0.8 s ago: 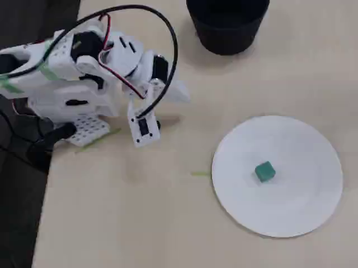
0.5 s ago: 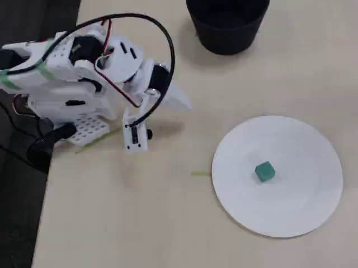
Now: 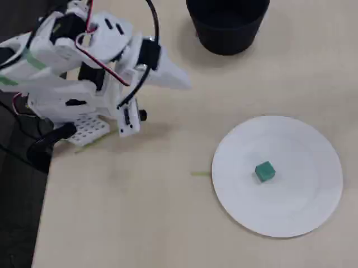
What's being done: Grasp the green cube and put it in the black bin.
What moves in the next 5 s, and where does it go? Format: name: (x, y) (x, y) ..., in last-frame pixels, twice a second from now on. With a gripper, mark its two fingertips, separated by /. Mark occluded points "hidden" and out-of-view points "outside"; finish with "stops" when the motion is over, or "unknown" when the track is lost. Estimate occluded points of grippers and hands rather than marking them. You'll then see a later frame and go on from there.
green cube: (265, 171) (265, 171) (265, 171) (265, 171) (265, 171) (265, 171) (266, 173) (267, 175) (285, 87) (300, 16) hidden
white robot gripper: (191, 86)/(189, 88) (229, 92)/(222, 94) (268, 97)/(254, 100) (282, 123)/(261, 129) (281, 148)/(256, 156) (282, 159)/(257, 167) (279, 165)/(260, 172) (274, 170)/(261, 176) (292, 82)/(279, 90) (307, 11)/(294, 20) outside

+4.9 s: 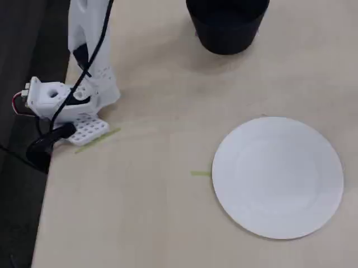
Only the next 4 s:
green cube: hidden hidden (226, 9) (225, 18) stops
white robot gripper: outside outside outside outside (203, 63)/(201, 66) (194, 91)/(192, 94) (192, 95)/(190, 98) stops

